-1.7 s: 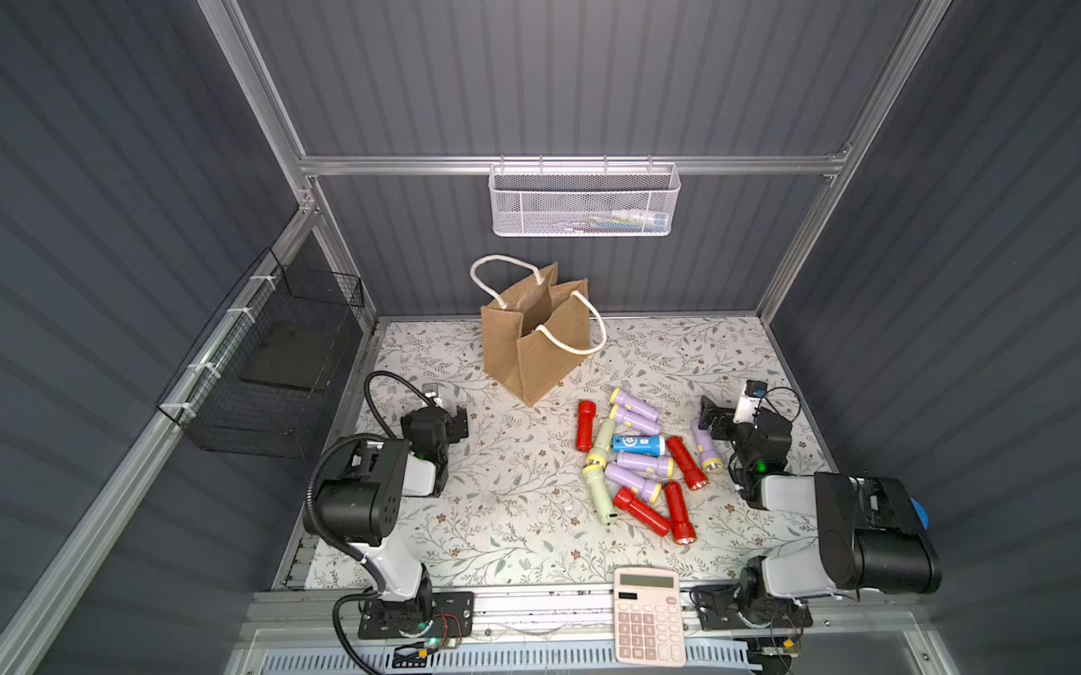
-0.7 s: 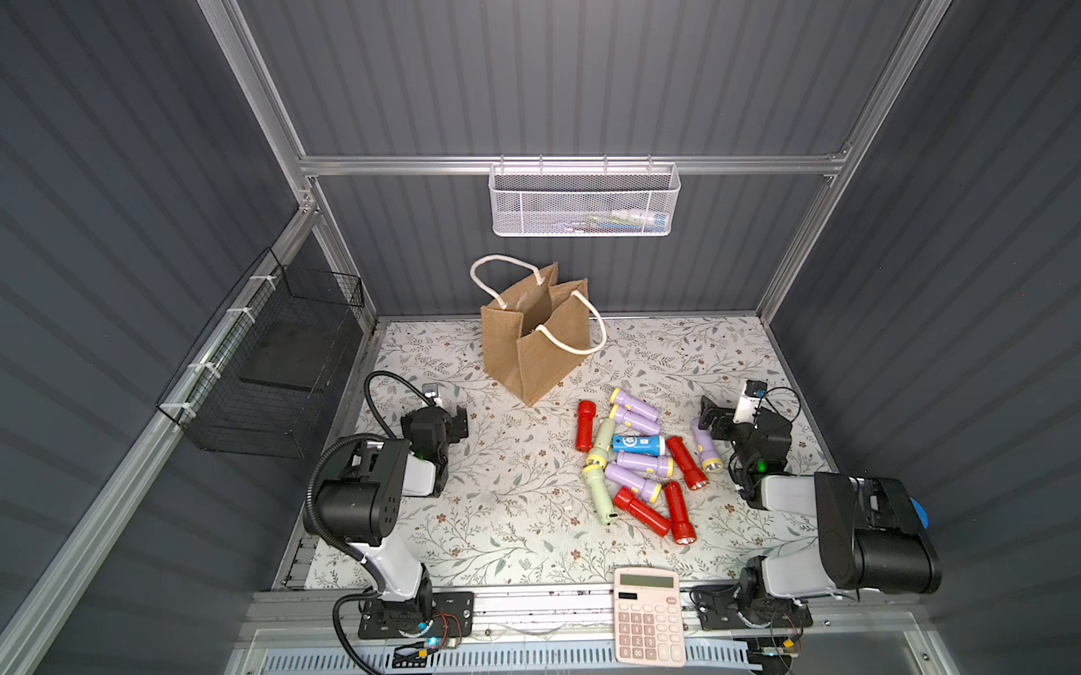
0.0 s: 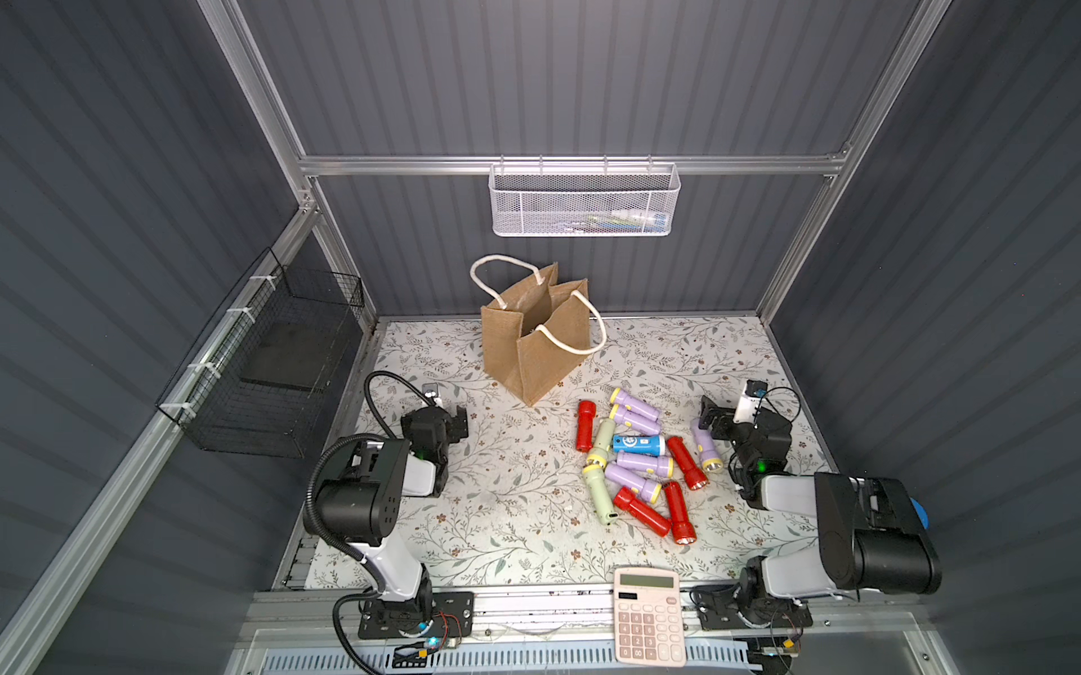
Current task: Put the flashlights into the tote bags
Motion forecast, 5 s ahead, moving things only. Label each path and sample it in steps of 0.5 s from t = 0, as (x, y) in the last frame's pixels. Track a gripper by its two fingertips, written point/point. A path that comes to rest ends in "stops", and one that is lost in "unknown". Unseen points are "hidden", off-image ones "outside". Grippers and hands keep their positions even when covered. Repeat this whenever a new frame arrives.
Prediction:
brown tote bag: (535, 334) (535, 334) (535, 334) (535, 334) (525, 354) (515, 374) (513, 402) (522, 421) stops
left gripper: (449, 410)/(465, 410) (468, 373)/(479, 377) (488, 336)/(493, 344) (507, 299)/(507, 310) (497, 323)/(496, 335) (487, 348)/(486, 359) (486, 382)/(485, 392) (488, 405)/(487, 417) (495, 384)/(493, 405) (499, 370)/(497, 392) (497, 371)/(494, 388)
right gripper: (699, 422)/(704, 398) (687, 412)/(691, 387) (676, 402)/(677, 376) (664, 391)/(664, 364) (660, 398)/(656, 372) (656, 404)/(648, 380) (654, 413)/(645, 389) (658, 425)/(648, 399) (672, 431)/(660, 404) (684, 434)/(679, 408) (693, 437)/(700, 412)

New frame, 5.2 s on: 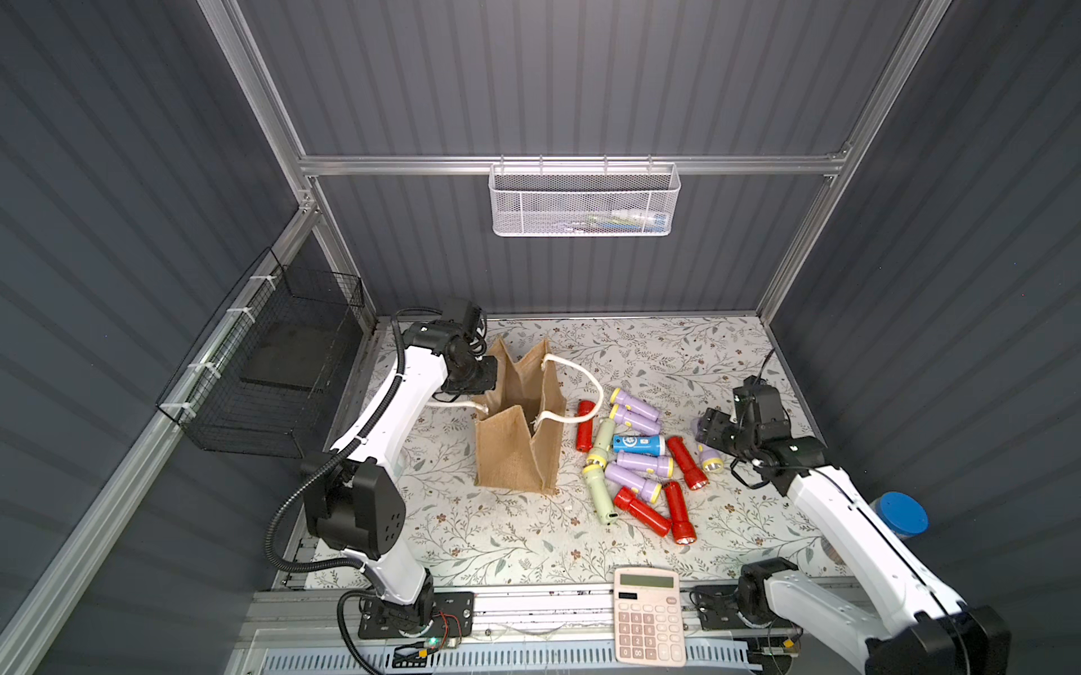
brown tote bag: (520, 422) (519, 425) (519, 428) (520, 428) (521, 427) (530, 427) (534, 430) stops
purple flashlight: (706, 445) (706, 445) (706, 445) (705, 445) (705, 444) (706, 442) (689, 408) (670, 379) (609, 369) (547, 373) (529, 394)
left gripper: (497, 371)/(493, 386) (497, 376)/(495, 388) (498, 380)/(496, 390) (500, 381)/(498, 390) (501, 381)/(500, 390) (508, 385)/(507, 394) (510, 391)/(508, 398) (509, 394)/(507, 402) stops
right gripper: (696, 439)/(708, 413) (694, 435)/(711, 423) (693, 431)/(714, 432) (692, 432)/(714, 434) (692, 433)/(713, 435) (695, 432)/(715, 434) (679, 398)/(696, 397) (662, 371)/(665, 357) (603, 364)/(596, 346) (542, 369)/(532, 352) (522, 389)/(514, 374)

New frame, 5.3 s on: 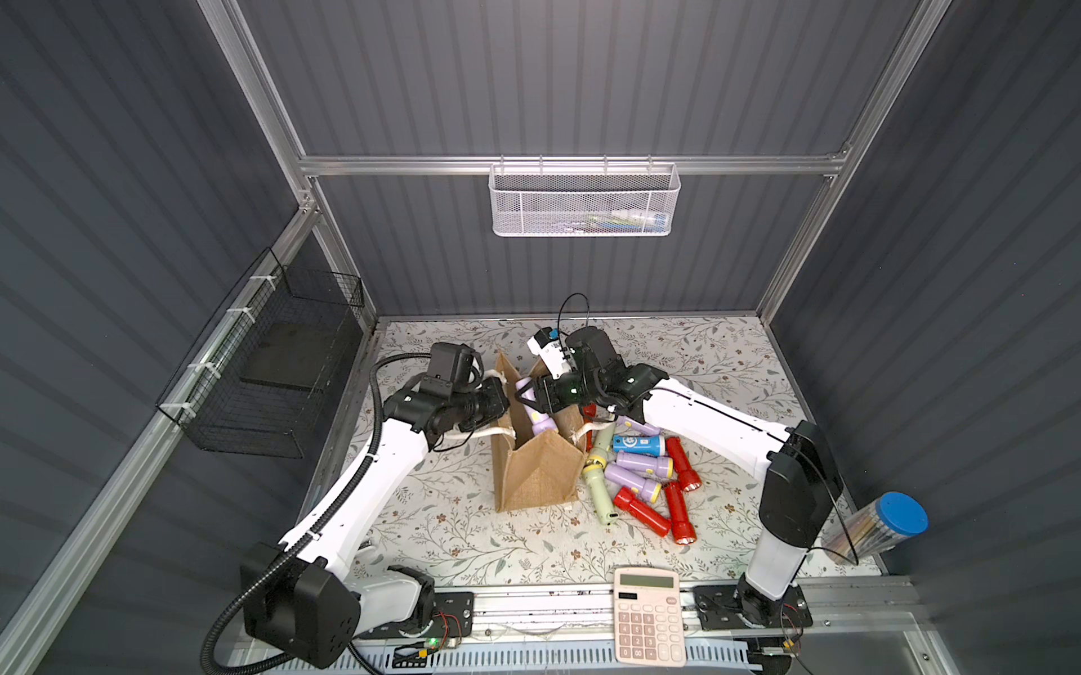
right gripper: (527, 407)/(520, 391) (519, 439)/(519, 422) (520, 439)/(521, 423) (522, 439)/(523, 423) (525, 438)/(523, 417) (536, 425)/(528, 404) (571, 407)/(557, 387) (630, 401)/(619, 379) (672, 421)/(669, 399) (679, 444)/(688, 422) (670, 448)/(686, 437)

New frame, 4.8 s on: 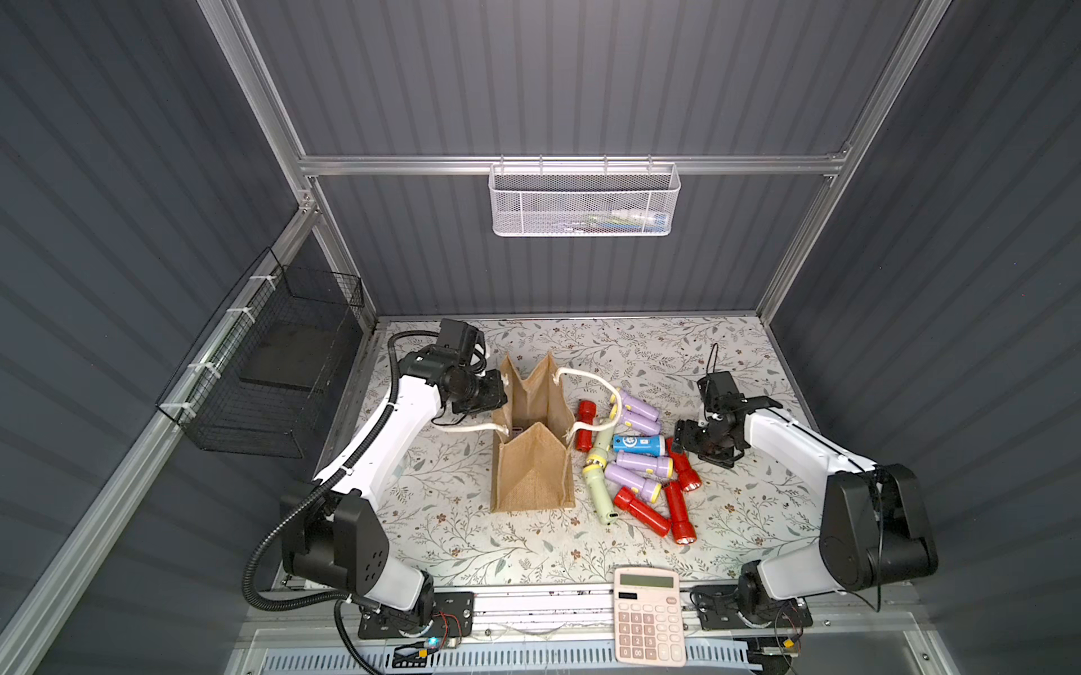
red flashlight: (682, 462) (682, 462) (687, 462) (692, 461) (691, 444) (662, 402) (620, 366) (555, 376) hidden hidden hidden
right gripper: (674, 447)/(686, 429) (664, 449)/(687, 449) (672, 451)/(692, 451) (679, 449)/(698, 449) (679, 431)/(698, 431) (655, 393)/(660, 384) (615, 361)/(607, 343) (549, 370)/(540, 354) (524, 390)/(517, 374) (527, 417)/(523, 402) (527, 437)/(525, 422)

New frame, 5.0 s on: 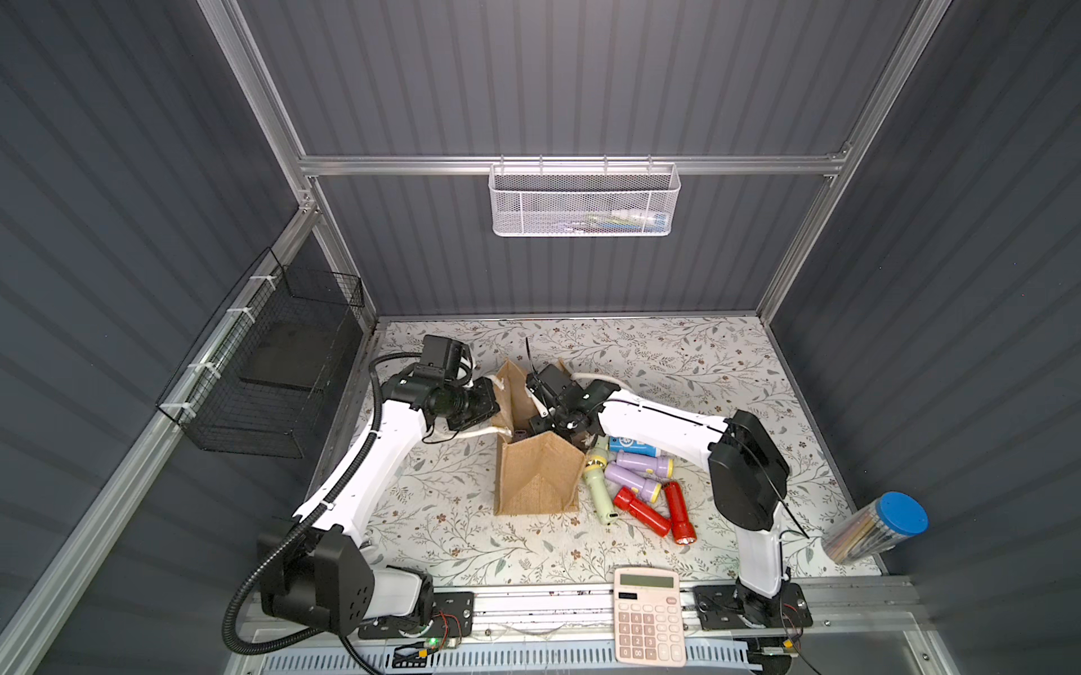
right gripper: (527, 437)/(525, 422) (524, 435)/(529, 422) (522, 437)/(530, 420) (525, 437)/(527, 415) (525, 430)/(519, 407) (540, 417)/(526, 398) (559, 406)/(544, 385) (621, 403)/(610, 378) (660, 459)/(665, 431) (668, 487)/(680, 465) (666, 499)/(687, 495)

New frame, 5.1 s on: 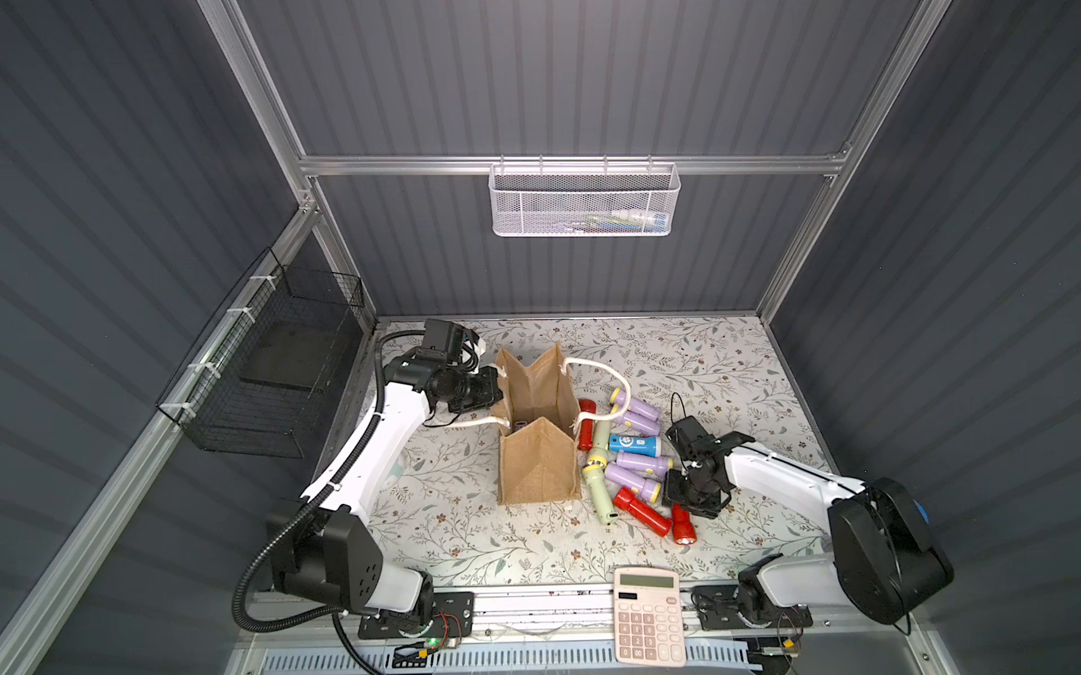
red flashlight: (679, 513) (684, 513) (682, 506) (692, 499) (698, 439) (633, 403) (568, 367) (520, 373) (522, 395) (527, 418) hidden
right gripper: (665, 501)/(689, 501) (671, 498)/(692, 501) (669, 494)/(691, 496) (679, 488)/(701, 489) (686, 430)/(703, 425) (623, 397)/(629, 387) (560, 363)/(556, 349) (513, 368)/(505, 353) (519, 398)/(512, 383) (525, 424)/(524, 408) (525, 430)/(529, 415)

